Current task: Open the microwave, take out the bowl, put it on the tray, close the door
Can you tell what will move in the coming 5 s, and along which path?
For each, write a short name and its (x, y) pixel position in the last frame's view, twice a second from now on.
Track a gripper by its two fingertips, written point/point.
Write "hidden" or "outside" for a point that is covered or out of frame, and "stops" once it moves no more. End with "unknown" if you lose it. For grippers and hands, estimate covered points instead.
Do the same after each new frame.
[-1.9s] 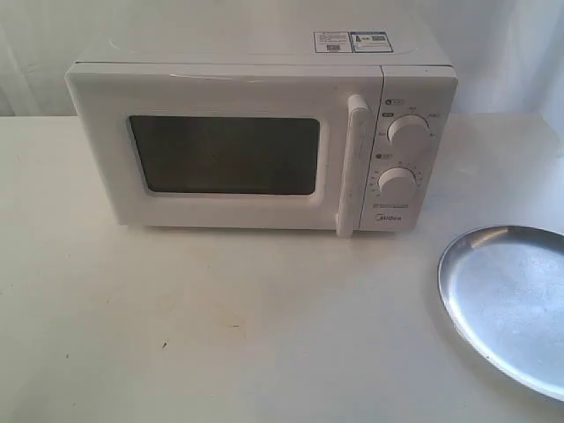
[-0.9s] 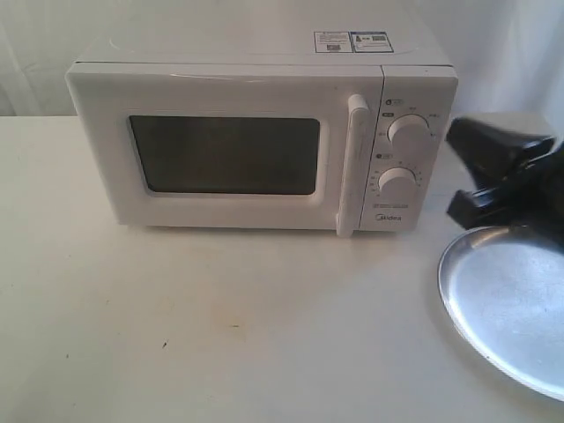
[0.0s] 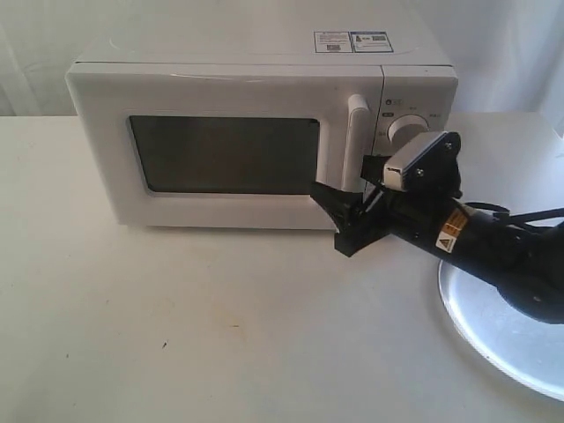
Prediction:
white microwave door: (229, 147) (228, 149) (227, 155) (226, 162) (225, 168) (157, 234) (42, 249) stops
cream bowl: hidden hidden hidden hidden hidden (251, 144) (251, 144) (258, 157) (265, 171) (269, 179) hidden
black robot gripper: (315, 185)/(311, 194) (326, 176)/(324, 183) (348, 154)/(345, 161) (373, 129)/(369, 136) (397, 105)/(392, 112) (328, 265)/(325, 274) (289, 201)/(285, 212) (275, 188)/(270, 201) (261, 175)/(255, 189) (289, 182)/(281, 196) (378, 218)/(370, 231)

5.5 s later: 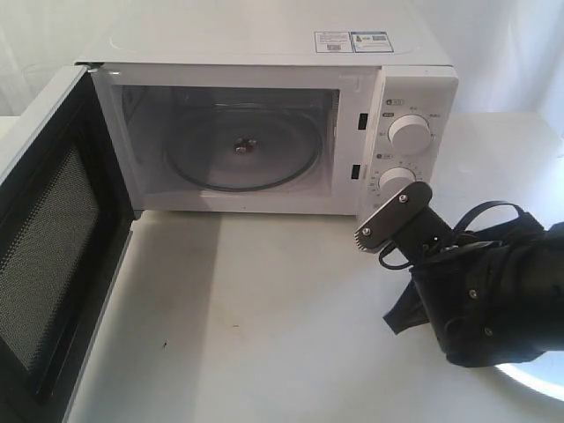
white microwave door: (42, 249) (42, 249) (42, 249) (53, 252) (192, 178) (212, 187) (215, 181) (224, 165) (228, 152) (229, 147) (229, 147)
black robot gripper: (467, 254)/(458, 266) (198, 183)/(180, 208) outside outside (75, 93)/(62, 110) (107, 78)/(93, 93) (129, 89)/(119, 100) (148, 107)/(140, 116) (184, 96)/(178, 102) (205, 78)/(199, 84) (193, 40)/(181, 52)

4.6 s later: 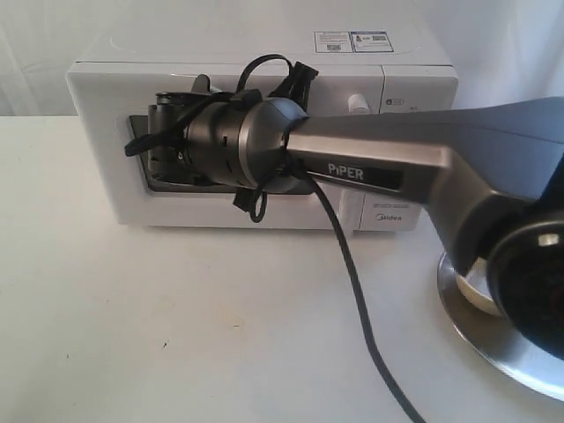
black robot gripper: (205, 77)/(199, 82) (189, 31)/(176, 44) outside outside outside outside outside outside outside outside outside

